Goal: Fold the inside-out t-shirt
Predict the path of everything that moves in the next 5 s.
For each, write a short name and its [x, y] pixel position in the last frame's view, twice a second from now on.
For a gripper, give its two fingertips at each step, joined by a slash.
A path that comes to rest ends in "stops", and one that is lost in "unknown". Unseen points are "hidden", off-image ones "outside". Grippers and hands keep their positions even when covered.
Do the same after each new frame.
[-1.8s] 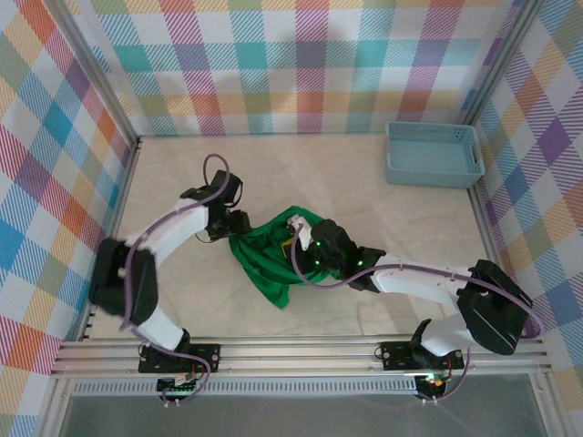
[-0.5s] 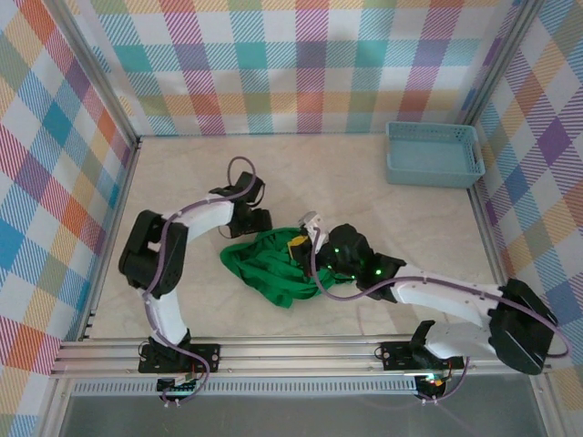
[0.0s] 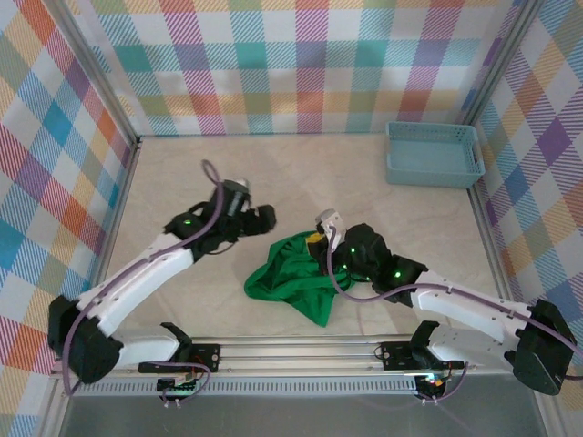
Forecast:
green t-shirt: [301, 275] [301, 277] [294, 265] [287, 252] [285, 250] [287, 253] [285, 240] [281, 230] [282, 247] stops
robot's left gripper: [243, 220]/[269, 216] [283, 258]/[309, 261] [286, 244]/[286, 244] [226, 208]/[226, 208] [234, 246]/[257, 244] [243, 239]/[262, 235] [257, 235]/[257, 235] [227, 195]/[227, 194] [252, 245]/[252, 245] [251, 239]/[252, 239] [237, 223]/[237, 223]
robot's right gripper: [307, 240]/[308, 240] [332, 272]/[333, 271] [333, 252]/[334, 252] [347, 214]/[348, 214] [341, 264]/[357, 263] [310, 241]/[330, 240] [314, 236]/[315, 235] [354, 189]/[354, 189] [338, 261]/[356, 257] [293, 259]/[309, 251] [308, 236]/[309, 235]

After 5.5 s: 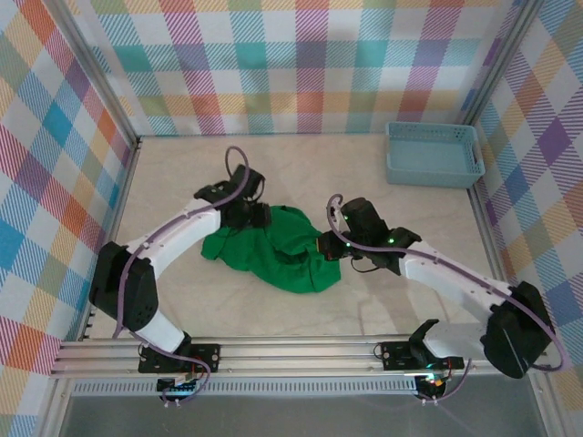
robot's left gripper: [250, 220]/[265, 218] [276, 253]/[296, 256] [287, 242]/[293, 243] [292, 233]/[292, 233] [289, 230]/[289, 230] [288, 231]/[288, 231] [269, 218]/[272, 218] [275, 241]/[289, 243] [287, 252]/[297, 253] [294, 243]/[295, 243] [291, 222]/[291, 222]
robot's right gripper: [319, 243]/[320, 243] [320, 244]/[321, 244] [321, 244]/[321, 244] [332, 237]/[335, 237] [317, 243]/[332, 238] [299, 248]/[313, 243] [307, 242]/[308, 242] [319, 251]/[319, 251] [320, 253]/[321, 253] [324, 256]/[325, 256] [325, 248]/[329, 248]

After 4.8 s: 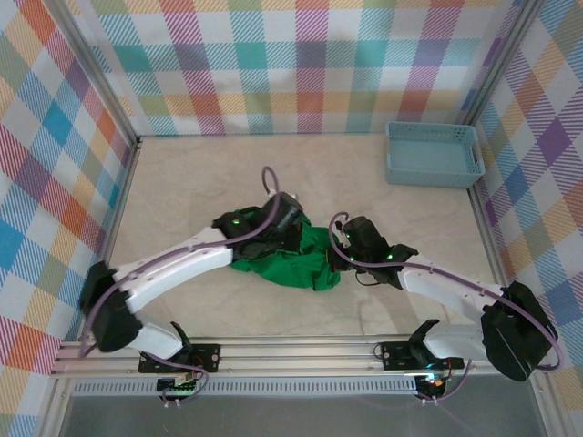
robot's left gripper: [292, 232]/[293, 232] [287, 229]/[287, 229] [300, 232]/[300, 232] [300, 230]/[302, 230] [275, 248]/[290, 249] [295, 258]/[301, 259] [283, 247]/[283, 247] [281, 247]/[281, 247] [282, 245]/[282, 245] [280, 235]/[282, 236] [259, 238]/[272, 240]
robot's right gripper: [330, 254]/[331, 254] [321, 250]/[336, 245] [300, 260]/[312, 253] [304, 247]/[304, 246] [311, 253]/[312, 253] [312, 255]/[312, 255] [328, 246]/[329, 246] [312, 260]/[324, 253] [306, 262]/[313, 258] [326, 239]/[326, 239] [319, 240]/[320, 240]

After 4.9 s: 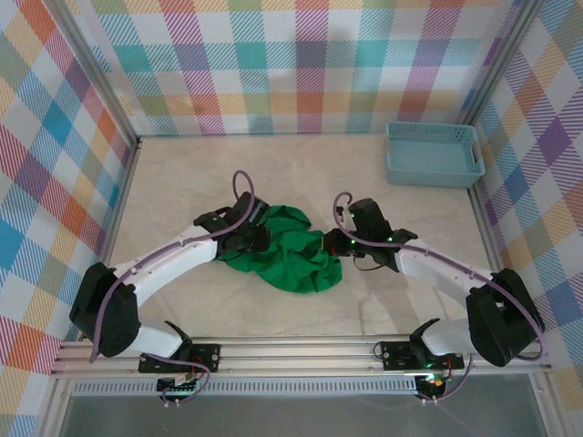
green t-shirt: [277, 247] [276, 247] [276, 248] [276, 248] [276, 248] [276, 248] [276, 248] [275, 248] [275, 249] [292, 239] [324, 231]
robot's left gripper: [255, 239]/[265, 239] [289, 247]/[302, 251] [297, 240]/[307, 244] [302, 240]/[310, 246] [302, 238]/[308, 242] [306, 241]/[312, 246] [309, 239]/[309, 240] [276, 258]/[277, 258] [256, 271]/[256, 271] [252, 270]/[253, 270] [279, 257]/[279, 257]
robot's right gripper: [322, 243]/[323, 243] [313, 230]/[313, 230] [313, 231]/[314, 231] [314, 234]/[314, 234] [312, 235]/[313, 235] [312, 236]/[312, 236] [314, 234]/[317, 235] [316, 228]/[333, 228] [307, 242]/[323, 243] [336, 212]/[337, 212] [373, 190]/[374, 190]

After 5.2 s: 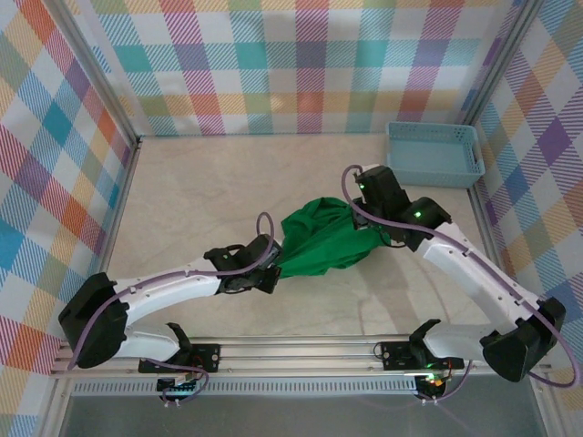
green t-shirt: [330, 236] [329, 234] [327, 236] [327, 236] [327, 236] [331, 232] [326, 227] [311, 231] [292, 240] [273, 249] [276, 248]
robot's left gripper: [270, 274]/[270, 274] [265, 267]/[269, 268] [280, 280]/[296, 289] [308, 275]/[324, 285] [311, 280]/[313, 281] [320, 264]/[320, 264] [276, 250]/[276, 250] [183, 248]/[183, 248] [181, 264]/[181, 264] [183, 263]/[183, 263] [189, 217]/[189, 217]
robot's right gripper: [364, 204]/[365, 203] [351, 185]/[353, 185] [340, 184]/[341, 184] [339, 185]/[340, 185] [340, 187]/[340, 187] [366, 174]/[367, 173] [367, 179]/[368, 179] [291, 207]/[302, 204] [301, 219]/[322, 215] [275, 251]/[288, 248] [333, 184]/[334, 184]

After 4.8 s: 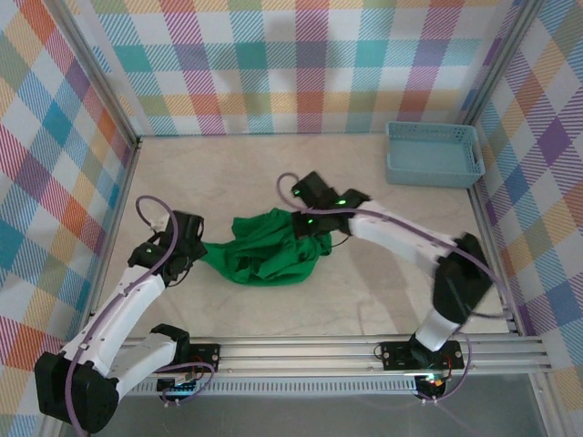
green t-shirt: [269, 249] [286, 247] [295, 244] [293, 243] stops
robot's left gripper: [185, 247]/[186, 247] [178, 198]/[178, 198] [219, 245]/[239, 240] [281, 253]/[296, 257] [285, 261]/[285, 261] [276, 268]/[276, 268] [274, 267]/[274, 267] [271, 270]/[271, 270] [270, 271]/[271, 271] [253, 274]/[253, 274] [256, 276]/[256, 276]
robot's right gripper: [300, 226]/[300, 226] [343, 181]/[344, 180] [290, 229]/[290, 229] [293, 230]/[294, 230] [307, 210]/[308, 210] [290, 231]/[306, 224] [284, 255]/[297, 250] [275, 246]/[287, 240] [274, 246]/[276, 244] [266, 249]/[274, 246] [259, 252]/[270, 246]

